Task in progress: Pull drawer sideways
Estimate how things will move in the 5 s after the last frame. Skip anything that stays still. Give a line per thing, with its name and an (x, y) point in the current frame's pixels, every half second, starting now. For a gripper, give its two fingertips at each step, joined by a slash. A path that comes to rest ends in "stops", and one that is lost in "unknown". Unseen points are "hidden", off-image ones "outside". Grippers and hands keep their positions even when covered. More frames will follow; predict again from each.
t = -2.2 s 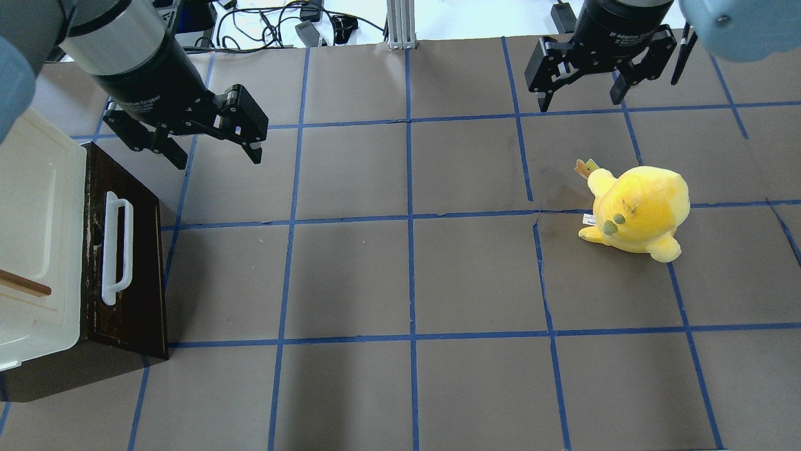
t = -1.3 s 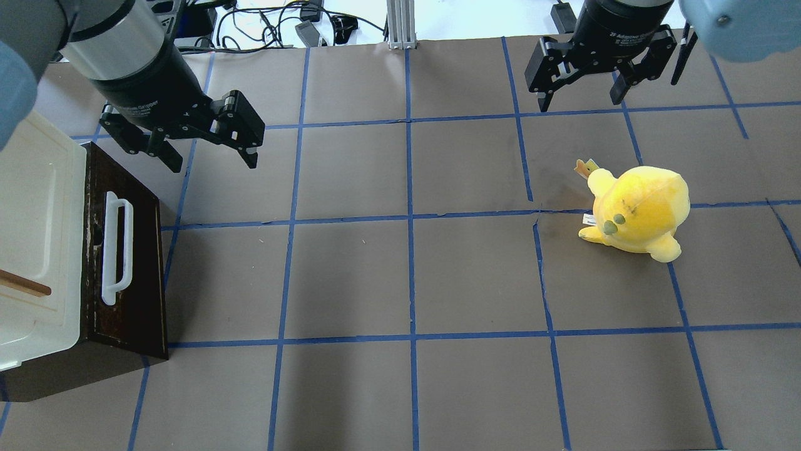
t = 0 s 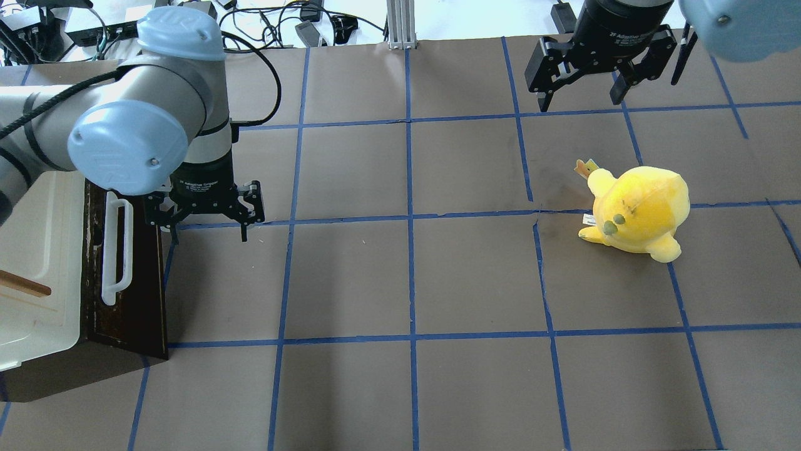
robot's left gripper: (183, 238)/(244, 235) (176, 241)/(232, 248) (148, 236)/(193, 257) (129, 226)/(165, 252) (123, 219)/(156, 246) (115, 223)/(147, 246) (115, 230)/(136, 244) (119, 234)/(130, 241) stops

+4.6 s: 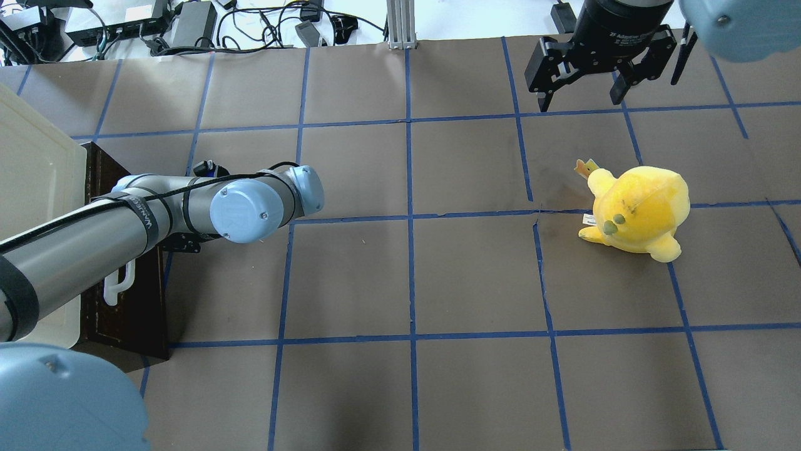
dark wooden drawer with white handle: (71, 259) (73, 259) (75, 258) (82, 257) (88, 256) (96, 254) (103, 252) (108, 252) (112, 251) (117, 250) (120, 249)
robot's left gripper: (122, 235)/(130, 240) (123, 234)/(131, 240) (125, 234)/(133, 239) (132, 231)/(140, 237) (138, 229)/(146, 234) (146, 226)/(154, 232) (155, 223)/(163, 229) (160, 222)/(167, 228) (164, 220)/(172, 226) (169, 220)/(177, 226) (173, 218)/(181, 223)

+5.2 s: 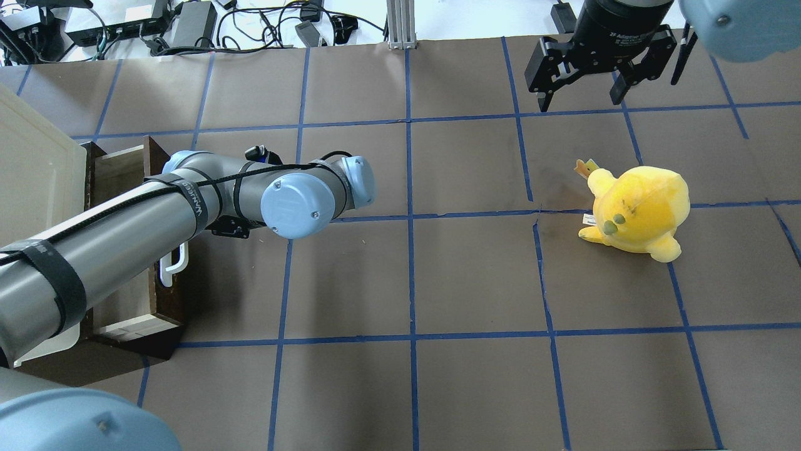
dark wooden drawer with white handle: (121, 248) (125, 247) (129, 246) (133, 245) (137, 244) (138, 243) (145, 245) stops
robot's left gripper: (174, 217)/(182, 222) (177, 215)/(185, 220) (183, 213)/(190, 219) (186, 212)/(194, 218) (192, 210)/(199, 216) (194, 210)/(201, 216) (188, 201)/(210, 221) (187, 193)/(225, 221) (195, 182)/(247, 205) (207, 179)/(273, 196) (206, 186)/(278, 187)

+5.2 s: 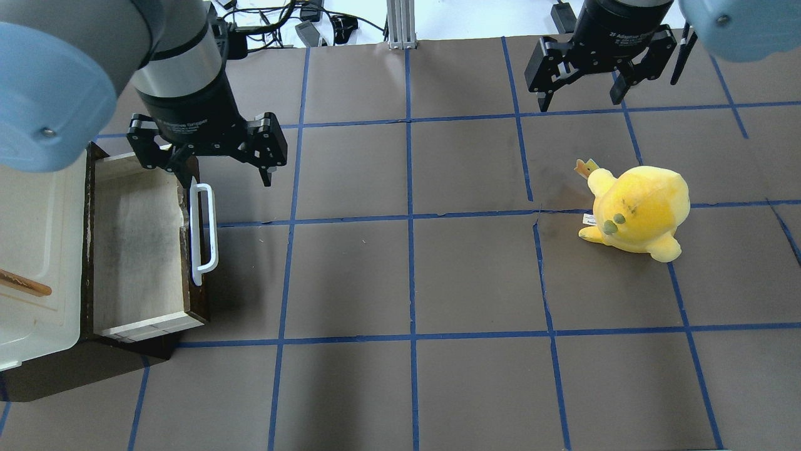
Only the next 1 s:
robot's left gripper: (196, 181)/(267, 179) (174, 172)/(244, 164) (171, 173)/(242, 164)

